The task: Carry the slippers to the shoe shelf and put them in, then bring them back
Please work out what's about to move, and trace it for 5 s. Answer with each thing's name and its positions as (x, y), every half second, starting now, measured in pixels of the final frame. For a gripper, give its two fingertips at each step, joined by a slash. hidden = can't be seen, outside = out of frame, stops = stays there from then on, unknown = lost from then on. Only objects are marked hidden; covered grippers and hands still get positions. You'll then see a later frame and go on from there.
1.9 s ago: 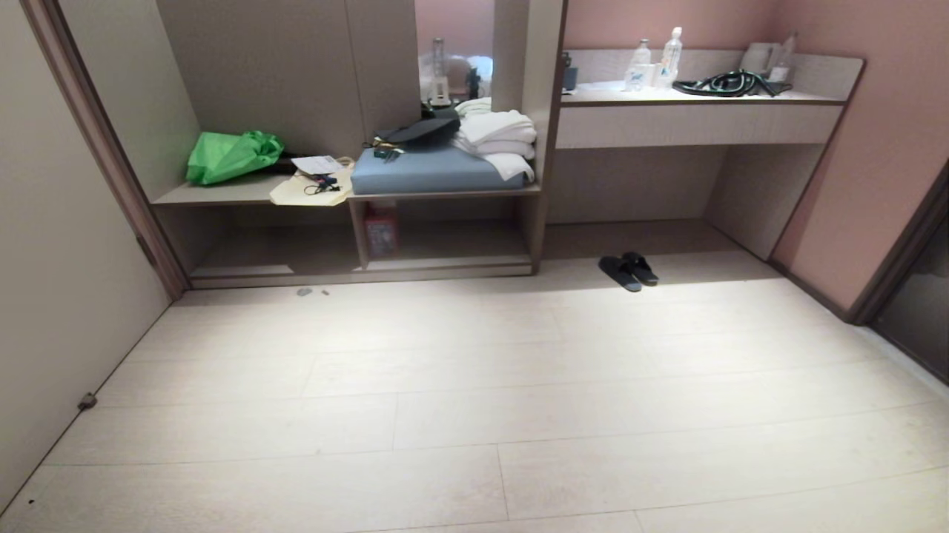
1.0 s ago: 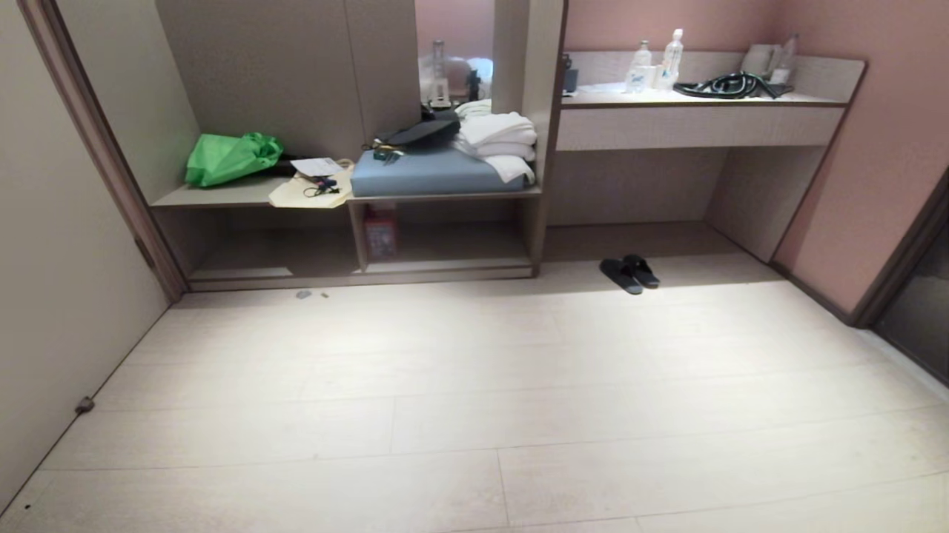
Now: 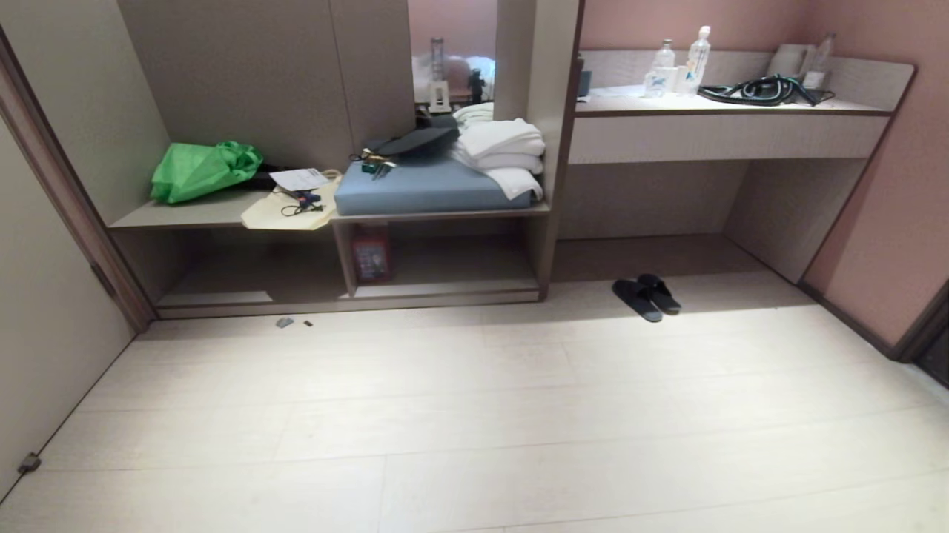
dark slipper: (636, 301) (646, 315) (679, 343) (719, 373) (756, 404) (783, 434) (798, 461) (806, 472) (797, 476) (773, 480) (739, 484)
dark slipper: (658, 293) (668, 308) (705, 335) (748, 365) (789, 395) (819, 425) (834, 451) (841, 461) (832, 464) (810, 468) (778, 473)

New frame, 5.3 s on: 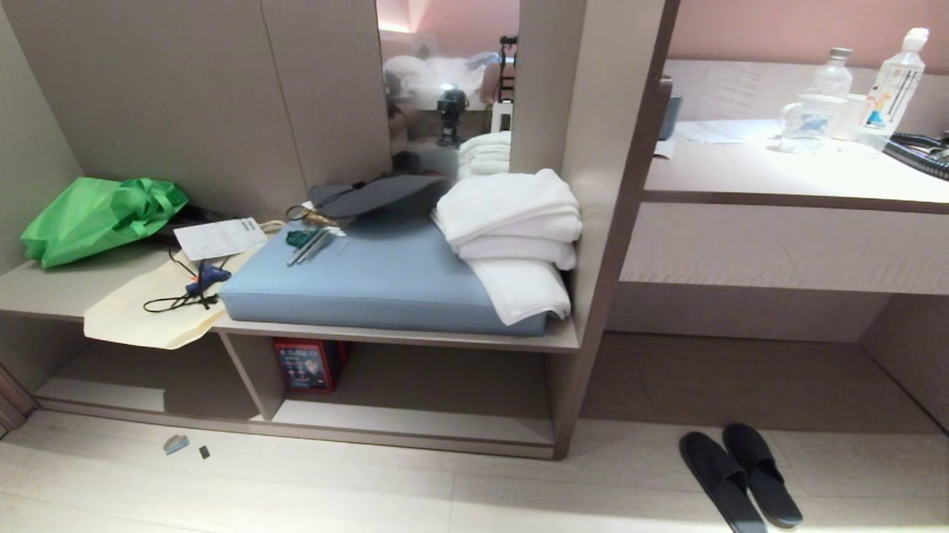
dark slipper: (721, 486) (685, 487) (648, 488) (624, 486) (621, 475) (624, 455) (627, 432) (632, 412) (637, 392) (644, 373) (654, 354)
dark slipper: (761, 475) (728, 478) (693, 480) (670, 479) (667, 466) (670, 444) (673, 422) (681, 402) (689, 382) (698, 363) (712, 342)

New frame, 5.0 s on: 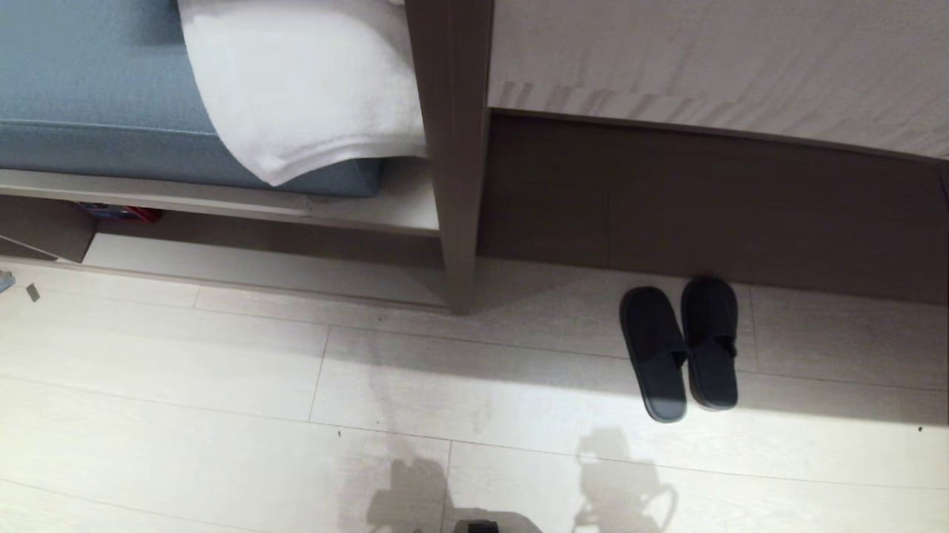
dark slipper: (654, 354) (668, 334) (683, 316) (705, 296) (729, 278) (752, 262) (760, 239) (766, 218) (768, 206) stops
dark slipper: (712, 342) (728, 323) (749, 304) (776, 285) (808, 266) (837, 250) (846, 226) (853, 205) (856, 194) stops
robot's right gripper: outside outside outside outside outside outside outside outside outside (945, 431)/(948, 431) (807, 329)/(817, 328)

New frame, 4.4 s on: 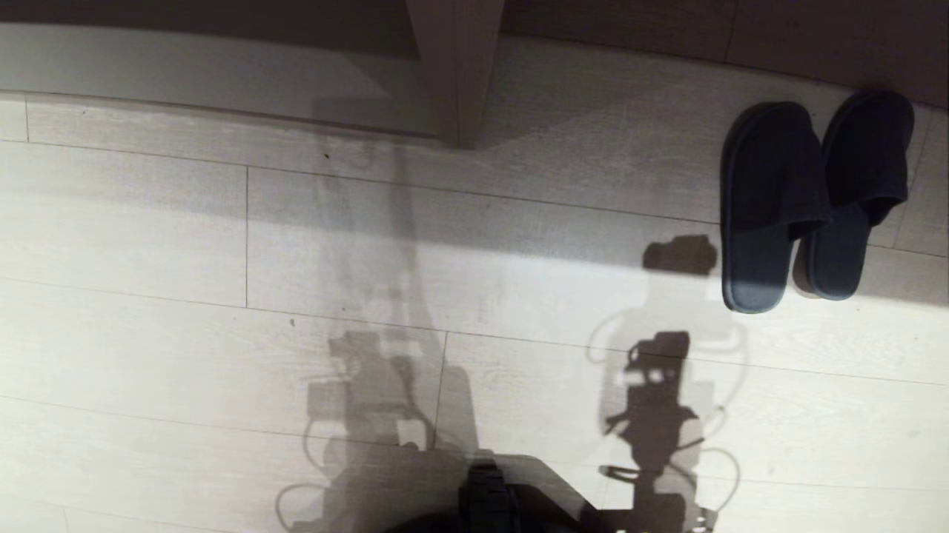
dark slipper: (768, 206) (768, 206) (768, 206) (768, 206) (768, 206) (769, 192) (771, 174) (775, 167) (782, 183) (790, 198) (819, 232)
dark slipper: (856, 194) (856, 194) (856, 194) (856, 194) (856, 194) (856, 189) (856, 182) (857, 181) (861, 190) (865, 200) (890, 230)
robot's right gripper: outside (824, 340)/(827, 340) (779, 307)/(823, 297) (786, 256)/(856, 243) (787, 223)/(865, 219) (770, 194)/(845, 195) (772, 158)/(847, 160) (781, 156)/(829, 156) (804, 156)/(807, 156) (816, 168)/(819, 168) (837, 205)/(840, 205)

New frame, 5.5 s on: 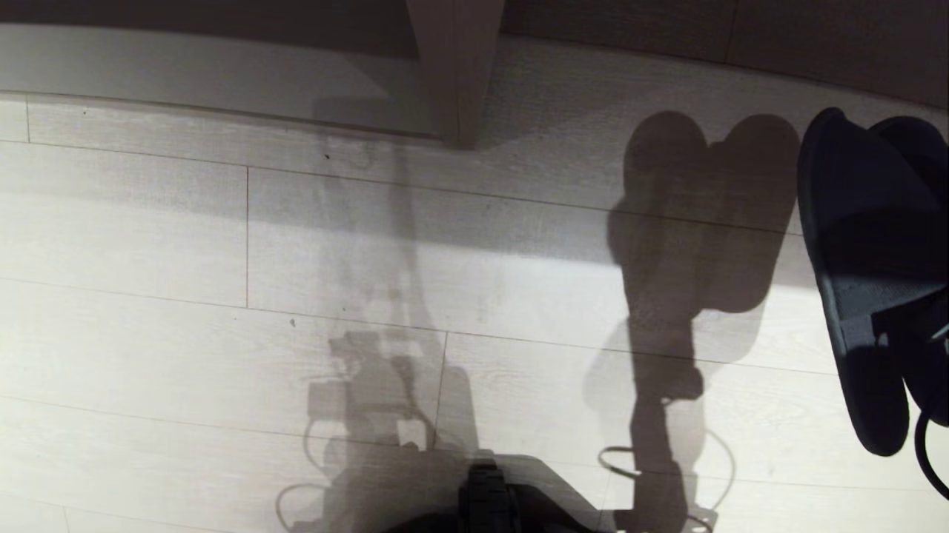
dark slipper: (864, 278) (919, 363) hidden (934, 474) (930, 484) (926, 495) stops
dark slipper: (930, 274) (943, 311) hidden hidden hidden hidden hidden hidden hidden hidden hidden
robot's right gripper: (883, 238)/(886, 237) (946, 319)/(948, 317) outside outside outside stops

